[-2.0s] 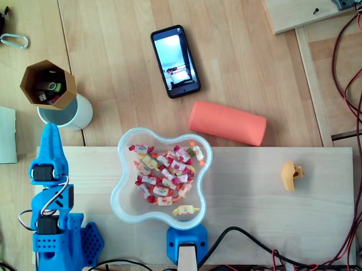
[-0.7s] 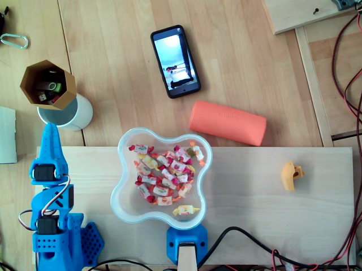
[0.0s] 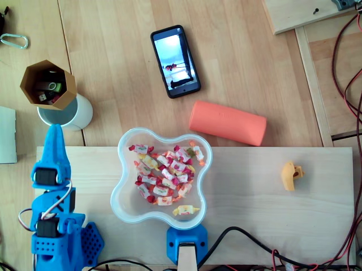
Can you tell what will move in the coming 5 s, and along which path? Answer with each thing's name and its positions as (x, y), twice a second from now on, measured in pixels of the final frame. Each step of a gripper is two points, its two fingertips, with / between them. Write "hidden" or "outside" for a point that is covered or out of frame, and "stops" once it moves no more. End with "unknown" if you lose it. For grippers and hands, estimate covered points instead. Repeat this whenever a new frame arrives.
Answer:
gripper: (56, 124)/(53, 125) (42, 127)/(37, 126) (89, 170)/(93, 166) (128, 187)/(135, 182) (153, 179)/(159, 173) (162, 173)/(173, 163) (171, 181)/(183, 170) (174, 185)/(186, 175) (181, 168)/(191, 157) (178, 167)/(189, 156) (176, 168)/(187, 157)

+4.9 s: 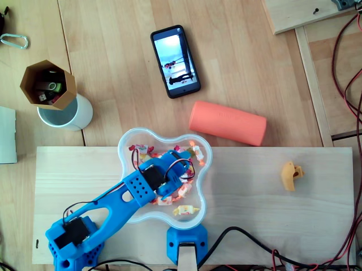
pink and white wrapped candy: (178, 166) (178, 166) (180, 164) (180, 163) (160, 146) (134, 124) (107, 108) (76, 117) (55, 123) (52, 125) (52, 130)
gripper: (177, 167)/(188, 156) (173, 170)/(184, 159) (173, 170)/(182, 161) (173, 170)/(177, 166) (171, 171)/(175, 167) (164, 149)/(168, 145) (92, 105)/(93, 99) (45, 129)/(43, 124) (52, 126)/(51, 120) (47, 128)/(45, 122) (48, 129)/(47, 124)

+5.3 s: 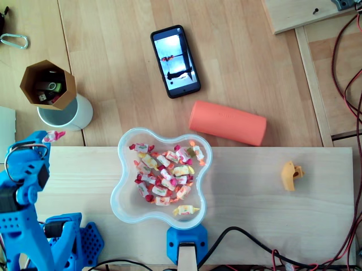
pink and white wrapped candy: (52, 136) (56, 135) (70, 130) (71, 124) (69, 120) (64, 120) (65, 123) (65, 123) (65, 120) stops
gripper: (48, 139)/(46, 133) (57, 136)/(55, 131) (65, 129)/(64, 124) (68, 126)/(67, 121) (68, 120)/(66, 115) (60, 122)/(58, 117) (61, 125)/(60, 120) (62, 125)/(60, 120) (62, 121)/(61, 117) stops

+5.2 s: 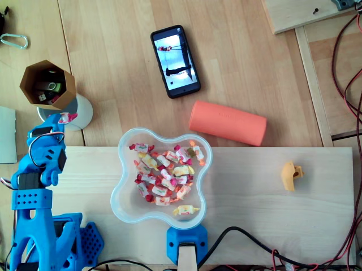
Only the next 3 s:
pink and white wrapped candy: (65, 118) (68, 111) stops
gripper: (62, 119)/(60, 115) (62, 119)/(59, 112) (51, 119)/(48, 113) (31, 132)/(26, 130) (31, 133)/(27, 132) (19, 129)/(19, 129) (34, 128)/(34, 128)

